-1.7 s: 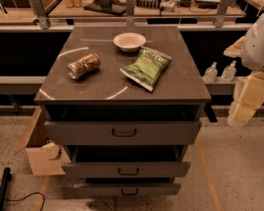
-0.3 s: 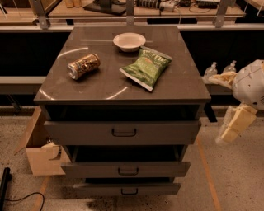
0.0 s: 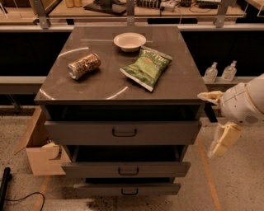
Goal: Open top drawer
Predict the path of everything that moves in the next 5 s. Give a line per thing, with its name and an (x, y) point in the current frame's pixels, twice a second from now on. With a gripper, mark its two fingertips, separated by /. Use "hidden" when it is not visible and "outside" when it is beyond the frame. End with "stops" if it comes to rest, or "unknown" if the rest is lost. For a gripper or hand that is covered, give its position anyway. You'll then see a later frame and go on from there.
gray top drawer: (123, 125) (123, 125) (123, 125) (123, 125) (123, 125) (123, 125) (123, 125) (123, 125) (123, 127) (123, 132) (123, 132)
robot gripper: (198, 96)/(210, 157) (194, 100)/(205, 161) (183, 108)/(192, 167) (170, 116)/(179, 172) (165, 117)/(173, 170) (164, 115)/(172, 165) (163, 114)/(170, 162) (161, 116)/(166, 156) (159, 121)/(160, 145) (159, 133)/(160, 147) (159, 133)/(160, 143)

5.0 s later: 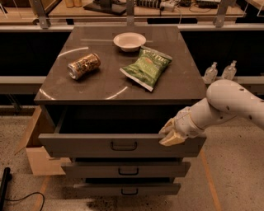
gray top drawer: (123, 132) (122, 135) (122, 137) (122, 138) (122, 138) (122, 138) (122, 138) (122, 138) (122, 138) (122, 140) (122, 144)
robot gripper: (159, 133)/(160, 143) (167, 137)/(171, 156) (175, 135)/(181, 163) (177, 132)/(183, 160) (169, 132)/(172, 146) (161, 132)/(162, 136) (156, 131)/(156, 134) (155, 133)/(156, 137) (157, 137)/(158, 140) (158, 143)/(159, 146) (161, 151)/(163, 155)

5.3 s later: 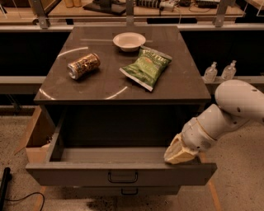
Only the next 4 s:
gray top drawer: (122, 147) (122, 150) (122, 150) (122, 151) (121, 152) (121, 154) (121, 158) stops
robot gripper: (164, 157)/(166, 161) (166, 164)/(167, 168) (163, 157)/(165, 161) (161, 152)/(162, 156) (164, 160)/(166, 164) (167, 167)/(169, 171) (168, 177)/(170, 181) (176, 166)/(178, 170) (184, 156)/(185, 160)

